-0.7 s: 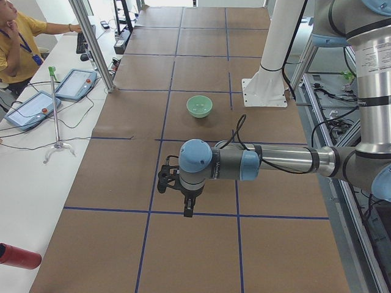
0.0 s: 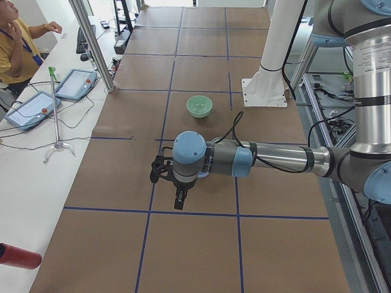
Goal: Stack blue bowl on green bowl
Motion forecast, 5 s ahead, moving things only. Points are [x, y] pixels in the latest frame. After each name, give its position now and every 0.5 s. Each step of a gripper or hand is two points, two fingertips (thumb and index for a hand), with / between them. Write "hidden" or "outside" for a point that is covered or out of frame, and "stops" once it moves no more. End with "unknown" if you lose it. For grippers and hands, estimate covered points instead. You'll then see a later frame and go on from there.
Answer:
blue bowl: [197, 167] [197, 167] [197, 167] [196, 162] [192, 145] [189, 126] [190, 101] [195, 102] [197, 103] stops
robot gripper: [178, 209]/[180, 206] [184, 199]/[185, 195] [190, 190]/[191, 184] [194, 177]/[195, 172] [194, 159]/[194, 155] [194, 140]/[194, 137] [198, 110]/[198, 107] [203, 110]/[203, 108] [205, 112]/[204, 108] [206, 113]/[203, 107] [202, 127]/[199, 120]
human hand on the left: [9, 23]/[14, 20] [8, 20]/[12, 15] [8, 17]/[10, 10] [7, 15]/[9, 7] [7, 15]/[9, 7] [7, 15]/[9, 7] [7, 15]/[9, 8] [8, 21]/[12, 17] [9, 23]/[13, 20] [9, 23]/[13, 20] [20, 28]/[25, 25]
human hand on the right: [57, 31]/[61, 31] [54, 39]/[58, 38] [51, 46]/[55, 46] [49, 52]/[53, 51] [49, 52]/[53, 51] [49, 52]/[53, 51] [49, 52]/[53, 51] [49, 52]/[53, 51] [49, 52]/[53, 51] [49, 52]/[53, 51] [42, 46]/[44, 45]

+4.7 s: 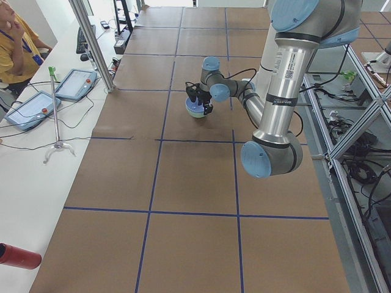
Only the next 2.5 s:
robot gripper: [206, 114]/[203, 107] [198, 139]/[196, 133] [189, 164]/[189, 159] [184, 185]/[186, 182] [190, 199]/[192, 196] [195, 213]/[197, 210]
human hand on the left: [9, 23]/[13, 20] [32, 33]/[36, 31] [54, 43]/[58, 42] [71, 51]/[74, 51] stops
human hand on the right: [49, 52]/[53, 51] [36, 40]/[36, 39] [23, 27]/[19, 27] [14, 18]/[7, 19] stops

